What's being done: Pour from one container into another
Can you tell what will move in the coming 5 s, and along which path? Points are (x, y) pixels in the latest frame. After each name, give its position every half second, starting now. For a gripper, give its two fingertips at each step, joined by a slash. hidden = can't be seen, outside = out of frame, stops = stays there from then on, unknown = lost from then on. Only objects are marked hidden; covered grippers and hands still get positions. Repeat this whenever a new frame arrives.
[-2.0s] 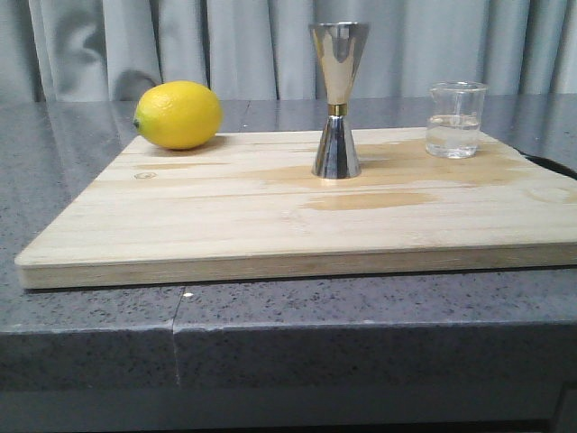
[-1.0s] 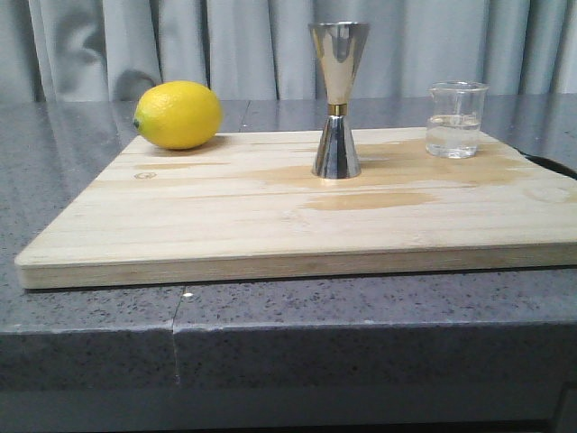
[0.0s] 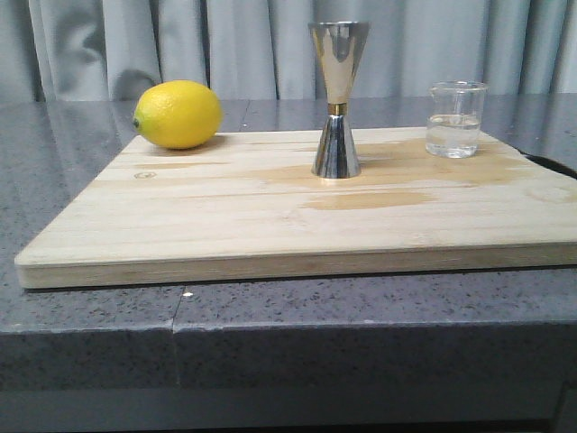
robot's left gripper: outside outside (180, 46)/(242, 41) (267, 109)/(334, 112) (316, 120)/(383, 122) (324, 106)/(388, 103) (344, 114)/(400, 112) (364, 112)/(379, 111) outside outside outside
robot's right gripper: outside outside outside outside outside outside outside outside outside (503, 111)/(561, 108) (459, 128)/(517, 125)

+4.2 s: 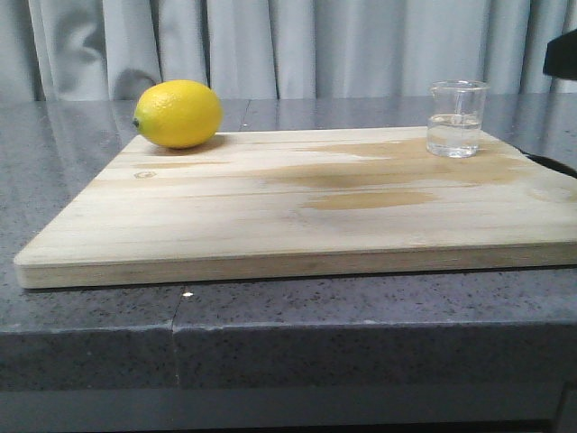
steel double-cone jigger: hidden hidden hidden hidden hidden hidden hidden hidden hidden (332, 56) (356, 56)
robot's left gripper: outside outside outside outside outside outside outside outside outside (356, 66)/(374, 65) (388, 53)/(407, 52)
robot's right gripper: (563, 69)/outside (477, 130)/(538, 126) (452, 116)/(510, 113) (439, 100)/(495, 96) (429, 128)/(482, 123) (422, 141)/(475, 136) (433, 137)/(474, 133) (435, 136)/(471, 132) (440, 75)/(478, 67) outside outside

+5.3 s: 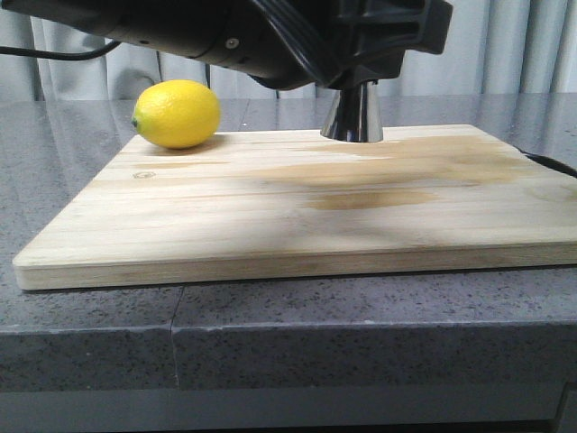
steel double-cone jigger: (358, 55) (357, 56) (367, 57) (367, 57) (367, 59) (367, 61) (367, 64) (367, 67) (367, 67) (367, 67) (367, 57)
robot's left gripper: (388, 53)/(407, 52) (388, 54)/(407, 53) (399, 55)/(418, 53) (399, 56)/(418, 54) (399, 57)/(418, 56) (398, 67)/(417, 66) (398, 67)/(417, 66) (398, 67)/(417, 66) (398, 67)/(417, 66) (398, 68)/(417, 67) (398, 60)/(418, 59)

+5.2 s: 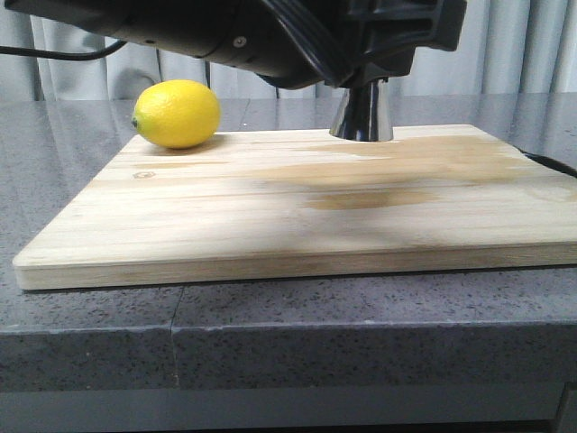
steel double-cone jigger: (367, 51) (367, 48) (367, 46) (367, 44) (367, 44) (367, 43) (316, 59) (252, 80) (233, 100) (232, 106) (232, 108)
small clear glass beaker: hidden (452, 67) (439, 111) stops
robot's left gripper: (399, 50)/(419, 49) (400, 46)/(419, 44) (400, 43)/(419, 41) (400, 43)/(419, 41) (400, 42)/(419, 40) (400, 42)/(419, 40) (346, 60)/(363, 59) (272, 93)/(286, 93) (254, 117)/(268, 117) (256, 121)/(270, 121) (258, 121)/(273, 121)
robot's right gripper: outside (434, 91)/(470, 83) (421, 132)/(455, 126) (418, 133)/(454, 126) (408, 121)/(461, 111) (420, 43)/(478, 34) outside stops

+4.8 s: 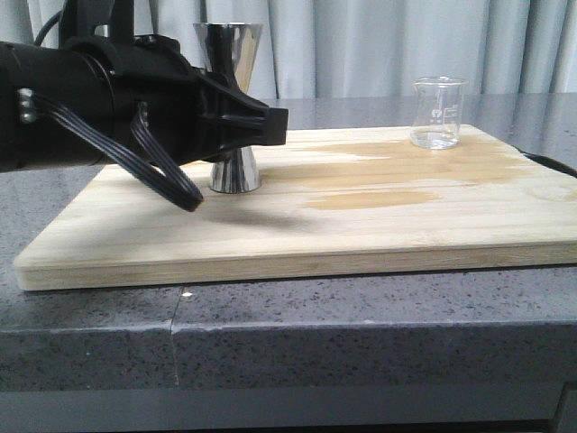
robot's left gripper: (256, 121)/(270, 121) (254, 127)/(283, 129) (247, 118)/(291, 121) (230, 111)/(285, 114) (204, 88)/(261, 87) outside outside stops

